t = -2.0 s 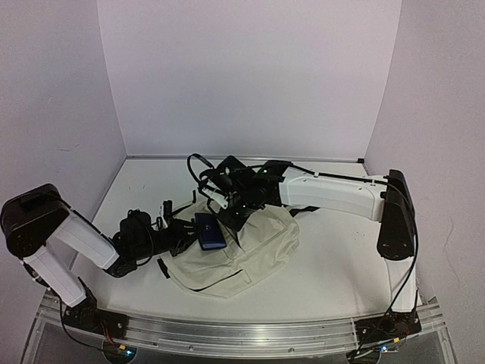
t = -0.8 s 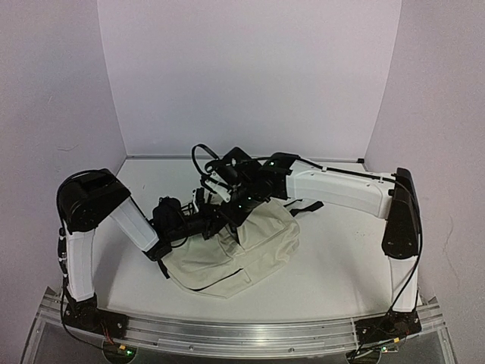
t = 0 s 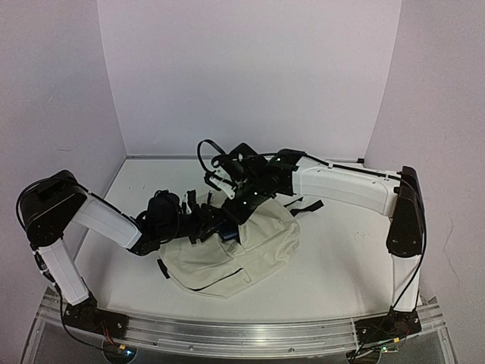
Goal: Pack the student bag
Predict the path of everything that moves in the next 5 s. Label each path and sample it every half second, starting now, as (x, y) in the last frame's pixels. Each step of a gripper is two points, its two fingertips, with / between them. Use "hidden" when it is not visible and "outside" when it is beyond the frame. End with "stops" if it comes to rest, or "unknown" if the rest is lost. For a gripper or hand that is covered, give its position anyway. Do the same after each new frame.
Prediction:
robot's left gripper: (220, 223)/(226, 214) (226, 220)/(228, 217) (230, 220)/(236, 210) (223, 225)/(226, 222) (239, 218)/(241, 215) (204, 227)/(221, 215) (180, 206)/(195, 198) (195, 210)/(209, 204) (200, 221)/(220, 218) (192, 222)/(207, 220) (190, 218)/(206, 214)
robot's right gripper: (230, 212)/(230, 212) (230, 212)/(230, 212) (231, 210)/(231, 210) (231, 211)/(231, 211) (233, 212)/(233, 212) (235, 223)/(235, 223) (227, 244)/(236, 233) (241, 211)/(252, 204) (239, 224)/(250, 215) (240, 226)/(250, 215) (237, 231)/(250, 215)

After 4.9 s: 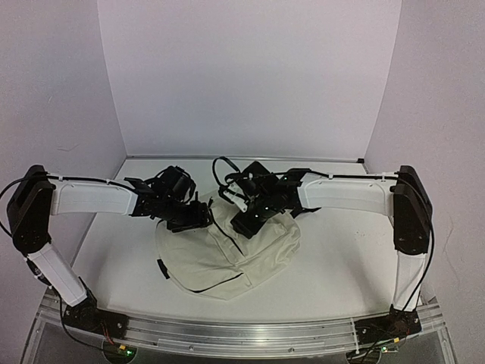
robot's left gripper: (192, 225)/(211, 221) (200, 192)/(210, 188) (210, 201)/(216, 199) (211, 194)/(212, 194) (227, 212)/(228, 212) (204, 198)/(215, 194) (187, 198)/(202, 192) (185, 204)/(201, 197) (190, 209)/(205, 202) (200, 214)/(206, 211) (203, 208)/(203, 208)
robot's right gripper: (237, 231)/(250, 215) (238, 231)/(250, 215) (237, 230)/(250, 215) (238, 229)/(250, 215) (238, 228)/(251, 215) (234, 219)/(245, 208) (219, 221)/(229, 211) (216, 219)/(223, 211) (219, 219)/(219, 219) (218, 223)/(218, 223) (223, 229)/(223, 229)

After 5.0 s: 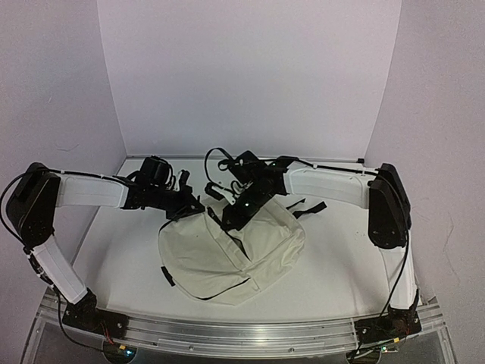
cream backpack: (230, 246) (231, 247) (231, 248) (233, 250) (228, 247) (220, 242) (216, 240) (214, 239) (212, 237) (215, 234) (219, 232)
robot's left gripper: (203, 208)/(203, 208) (196, 209)/(202, 205) (200, 210)/(212, 204) (210, 215)/(211, 215) (204, 215)/(205, 215) (197, 212)/(198, 211) (185, 209)/(185, 208) (184, 209)/(185, 208) (182, 208)/(183, 207) (190, 203)/(191, 203) (162, 190)/(180, 180)
robot's right gripper: (224, 229)/(224, 229) (230, 236)/(230, 236) (230, 237)/(230, 237) (232, 239)/(232, 239) (239, 244)/(239, 244) (247, 248)/(247, 248) (262, 255)/(262, 255) (265, 258)/(265, 258) (264, 253)/(264, 253) (265, 256)/(265, 256) (261, 202)/(275, 194)

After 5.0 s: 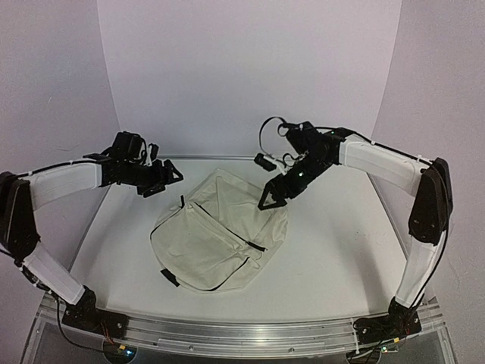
cream backpack: (219, 232) (219, 232) (219, 232) (220, 232) (229, 227) (248, 203) (254, 212) (258, 214) (265, 217) (278, 212) (280, 209)
robot's left gripper: (165, 188)/(182, 179) (155, 251)/(173, 237) (165, 259)/(182, 242) (158, 270)/(174, 252) (174, 229)/(175, 228) (221, 163)/(222, 163) (239, 164)/(240, 164) (245, 168)/(245, 169) (202, 138)/(218, 136) (190, 190)/(207, 181) (220, 207)/(231, 195)
robot's right gripper: (260, 208)/(273, 200) (253, 203)/(270, 196) (255, 205)/(267, 200) (256, 206)/(268, 201) (266, 220)/(276, 215) (294, 204)/(307, 203) (307, 170)/(317, 163) (267, 179)/(269, 162) (272, 171)/(272, 171) (288, 165)/(288, 165) (282, 159)/(282, 159)

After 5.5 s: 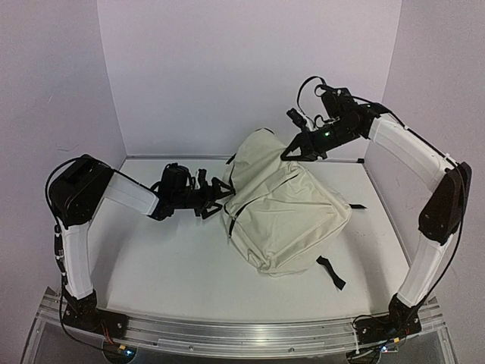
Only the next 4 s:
cream backpack: (281, 206) (281, 206) (273, 192) (261, 198) (250, 208) (239, 218) (238, 218) stops
robot's left gripper: (222, 205)/(233, 190) (231, 204)/(237, 194) (226, 167)/(227, 167) (218, 165)/(219, 165) (197, 186)/(197, 185) (194, 174)/(208, 165) (181, 181)/(200, 169) (197, 219)/(217, 210) (184, 201)/(206, 192)
robot's right gripper: (282, 157)/(282, 157) (281, 157)/(281, 157) (302, 159)/(302, 159) (295, 178)/(295, 178) (275, 192)/(275, 192) (271, 185)/(289, 185) (281, 196)/(299, 197) (276, 247)/(290, 243) (286, 223)/(297, 215)

